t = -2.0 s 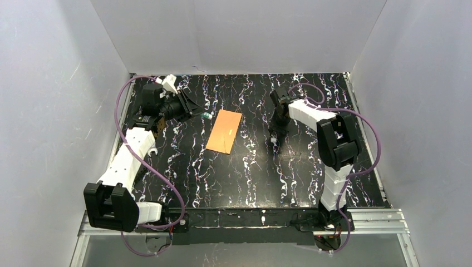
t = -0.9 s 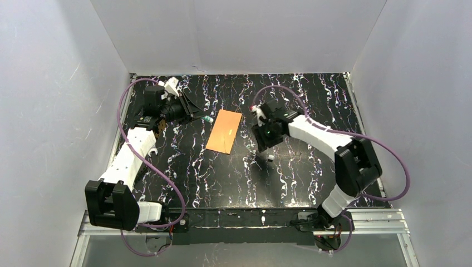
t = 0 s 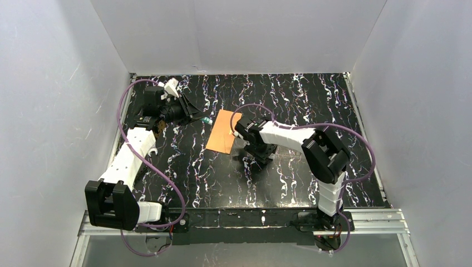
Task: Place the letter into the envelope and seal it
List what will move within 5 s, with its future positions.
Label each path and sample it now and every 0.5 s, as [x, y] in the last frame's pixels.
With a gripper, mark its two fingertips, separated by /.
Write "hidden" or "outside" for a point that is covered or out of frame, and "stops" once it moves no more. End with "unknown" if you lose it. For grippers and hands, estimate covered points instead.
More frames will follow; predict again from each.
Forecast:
green and white glue stick: [204, 119] [204, 119] [204, 121] [204, 123] [203, 126] [203, 132] [202, 133] [203, 134] [205, 133] stops
small white cap: [271, 156] [271, 156] hidden hidden hidden hidden hidden [274, 146] stops
robot's left gripper: [203, 116]/[205, 114] [201, 115]/[203, 114] [200, 115]/[202, 114] [201, 120]/[203, 118] [202, 124]/[204, 122] [201, 128]/[203, 127] stops
robot's right gripper: [267, 161]/[273, 154] [270, 158]/[272, 155] [253, 135]/[256, 134] [268, 139]/[272, 138] [273, 143]/[277, 142] [264, 147]/[277, 147] [255, 138]/[272, 139] [272, 129]/[287, 130] [272, 141]/[282, 142] [271, 145]/[280, 145] [274, 147]/[277, 147]

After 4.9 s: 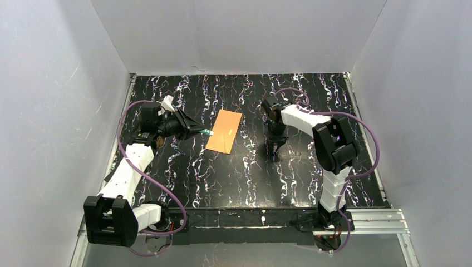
green and white glue stick: [206, 132] [207, 120] [210, 98] [212, 97] [212, 94] [213, 91] [213, 86] [216, 84] [217, 77] [229, 93] [232, 111]
small white cap: [274, 146] hidden hidden hidden hidden [221, 92] [221, 87] hidden hidden [238, 97] [239, 114]
robot's left gripper: [203, 128]/[204, 127] [205, 119]/[206, 116] [208, 97]/[208, 94] [211, 96]/[211, 93] [212, 95]/[213, 92] [212, 90]/[212, 87] [214, 84]/[213, 81] [218, 84]/[218, 81] [219, 75]/[219, 72] [230, 91]/[230, 88] [229, 106]/[230, 104]
robot's right gripper: [274, 147]/[277, 147] [253, 127]/[256, 128] [231, 96]/[232, 97] [225, 99]/[226, 100] [222, 98]/[223, 99] [221, 92]/[222, 94] [218, 87]/[219, 88] [220, 86]/[221, 88] [221, 77]/[220, 79] [229, 75]/[230, 83] [250, 88]/[259, 96]

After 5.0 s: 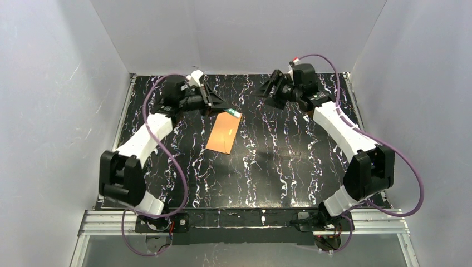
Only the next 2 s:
green and white glue stick: [232, 112] [244, 141] [252, 155] [256, 153] [257, 152]
small white cap: [239, 115] [248, 146] [255, 161] [258, 159] [260, 158]
robot's left gripper: [231, 109]/[232, 107] [250, 149]/[252, 148] [248, 154]/[254, 152] [245, 152]/[256, 148] [215, 127]/[237, 122]
robot's right gripper: [254, 93]/[263, 101] [275, 137]/[286, 141] [270, 143]/[278, 145] [268, 148]/[273, 149] [272, 133]/[284, 135]

